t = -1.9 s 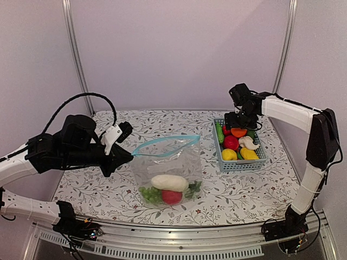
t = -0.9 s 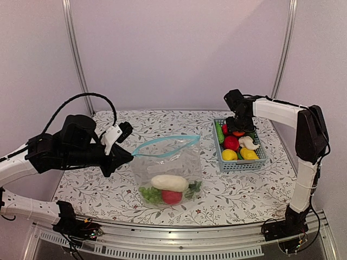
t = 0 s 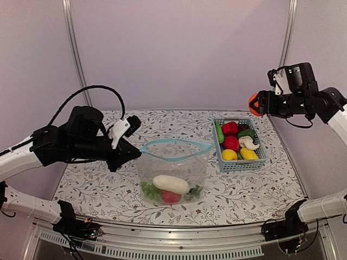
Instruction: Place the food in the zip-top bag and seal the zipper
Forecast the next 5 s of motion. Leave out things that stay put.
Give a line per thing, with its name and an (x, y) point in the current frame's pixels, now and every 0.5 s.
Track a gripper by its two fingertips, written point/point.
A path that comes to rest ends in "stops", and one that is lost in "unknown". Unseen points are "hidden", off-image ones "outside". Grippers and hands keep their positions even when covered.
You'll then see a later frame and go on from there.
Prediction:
clear zip-top bag with blue zipper: (173, 171) (174, 171) (174, 171) (173, 170) (171, 170) (170, 171) (170, 171) (169, 169) (167, 168) stops
orange: (257, 105) (227, 121) (197, 133) (182, 141) (184, 149) (189, 154) (185, 163) (182, 170) (180, 169) stops
green grapes: (151, 191) (151, 191) (151, 190) (151, 190) (150, 190) (148, 189) (148, 188) (147, 189) (145, 190) stops
robot's right gripper: (250, 105)/(265, 108) (227, 127)/(240, 126) (185, 141)/(201, 136) (173, 147)/(190, 141) (179, 156)/(196, 148) (185, 160)/(203, 150) (182, 163)/(203, 150) (181, 156)/(203, 144) (220, 125)/(243, 118) (233, 137)/(254, 135) (227, 148)/(244, 148)

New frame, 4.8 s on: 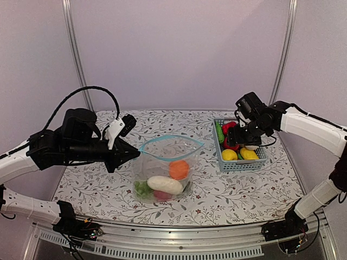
round yellow lemon: (229, 155) (229, 155) (230, 157) (232, 156) (230, 149) (219, 136) (198, 136) (180, 140) (168, 149) (160, 160) (159, 167)
robot's right gripper: (228, 142)/(245, 142) (229, 151)/(245, 152) (223, 155)/(239, 156) (224, 154)/(237, 155) (231, 141)/(244, 143) (221, 130)/(234, 131) (184, 133)/(197, 128) (164, 144)/(180, 137) (166, 146)/(182, 140) (154, 158)/(170, 151) (146, 166)/(163, 159)

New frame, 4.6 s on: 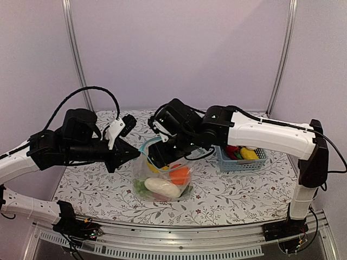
orange: (179, 174) (177, 177) (175, 178) (173, 176) stops
round yellow lemon: (158, 163) (159, 168) (160, 171) (159, 168) stops
red pomegranate: (231, 144) (231, 144) (231, 144) (231, 144) (231, 144) (231, 144) (231, 144) (231, 144) (236, 134) (231, 124) (204, 134)
robot's right gripper: (150, 160)/(165, 153) (144, 167)/(164, 158) (147, 158)/(169, 149) (177, 133)/(202, 125) (223, 129)/(246, 126) (227, 135)/(246, 135) (225, 142)/(241, 143) (225, 145)/(239, 145) (231, 137)/(244, 137) (226, 124)/(239, 124) (189, 138)/(201, 133)

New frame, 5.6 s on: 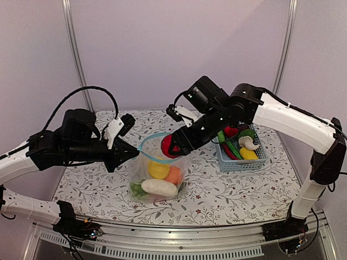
clear zip-top bag with blue zipper: (160, 167) (160, 169) (161, 168) (161, 168) (162, 167) (162, 167) (162, 166) (173, 168) (175, 169) stops
orange: (172, 175) (173, 177) (173, 177) (172, 176) (172, 176) (172, 176) (172, 176) (184, 178) (186, 179) stops
round yellow lemon: (159, 168) (159, 169) (158, 169) (157, 169) (157, 168) (157, 168) (156, 169) (168, 170) (170, 172) stops
red pomegranate: (172, 146) (172, 155) (172, 159) (174, 162) (174, 163) (174, 163) (174, 170) (186, 172) (188, 172) stops
white radish: (159, 187) (159, 188) (160, 188) (160, 187) (160, 187) (160, 187) (162, 187) (176, 189) (179, 190) stops
green grapes: (139, 190) (139, 190) (139, 190) (139, 191) (140, 191) (140, 191) (141, 191) (156, 196) (158, 197) stops
robot's left gripper: (137, 151)/(138, 152) (137, 151)/(138, 152) (137, 152)/(138, 152) (137, 152)/(138, 152) (137, 152)/(138, 152) (137, 152)/(138, 152) (138, 153)/(138, 153) (144, 162)/(144, 163) (132, 157)/(140, 171) (142, 169)/(146, 175) (145, 168)/(147, 171)
robot's right gripper: (170, 153)/(183, 147) (173, 160)/(190, 151) (173, 154)/(192, 144) (193, 138)/(212, 130) (189, 141)/(205, 136) (188, 141)/(198, 138) (189, 138)/(190, 138) (198, 134)/(198, 134) (200, 138)/(200, 138) stops

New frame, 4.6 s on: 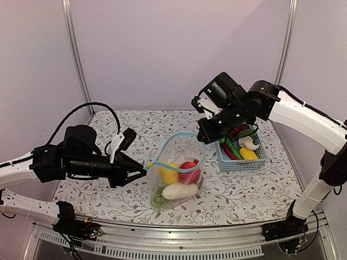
clear zip-top bag with blue zipper: (177, 171) (177, 171) (177, 171) (177, 171) (171, 173) (168, 175) (168, 176) (168, 176) (169, 177) (170, 178) (172, 179)
round yellow lemon: (171, 174) (171, 174) (171, 174) (172, 173) (165, 176) (163, 177) (163, 177) (162, 177) (164, 177) (166, 178) (168, 179)
red pomegranate: (189, 173) (189, 173) (190, 173) (191, 172) (184, 174) (183, 174) (183, 175) (182, 175) (183, 177) (184, 180) (185, 184)
white radish: (180, 191) (180, 191) (180, 191) (181, 190) (173, 192) (172, 192) (172, 192) (172, 192) (172, 194) (170, 196) (169, 198)
green grapes: (160, 198) (160, 198) (160, 198) (159, 198) (152, 200) (151, 202) (151, 202) (151, 202) (151, 201) (150, 199) (149, 197)
robot's left gripper: (143, 168)/(146, 173) (146, 169)/(148, 172) (147, 169)/(149, 171) (149, 168)/(149, 168) (145, 165)/(145, 165) (140, 166)/(140, 167) stops
robot's right gripper: (199, 139)/(200, 138) (199, 139)/(200, 139) (199, 139)/(199, 139) (197, 140)/(201, 139) (202, 130)/(214, 125) (168, 151)/(175, 139) (144, 163)/(148, 151) (140, 167)/(143, 156) (140, 168)/(143, 158) (141, 167)/(143, 160) (144, 167)/(144, 164)

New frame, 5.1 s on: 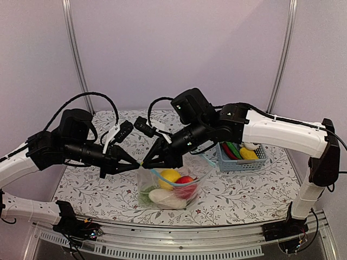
red pomegranate: (185, 187) (185, 186) (185, 187) (183, 187) (180, 188) stops
white radish: (168, 199) (168, 198) (166, 198) (165, 198) (161, 196) (160, 195) (160, 195) stops
green grapes: (148, 197) (148, 196) (147, 196) (146, 195) (143, 193) (143, 191) (143, 190) stops
robot's left gripper: (139, 165)/(139, 165) (139, 165)/(139, 165) (138, 164)/(138, 164) (137, 160)/(137, 160) (136, 155)/(137, 156) (134, 153)/(134, 153) (133, 152)/(133, 152) (132, 149)/(132, 149) stops
robot's right gripper: (144, 167)/(144, 164) (143, 167)/(144, 164) (143, 165)/(143, 164) (143, 161)/(144, 160) (149, 159)/(149, 158) (153, 159)/(153, 158) (158, 161)/(158, 160) (162, 161)/(162, 160) (165, 163)/(165, 162) (169, 164)/(169, 163) (176, 164)/(176, 164)

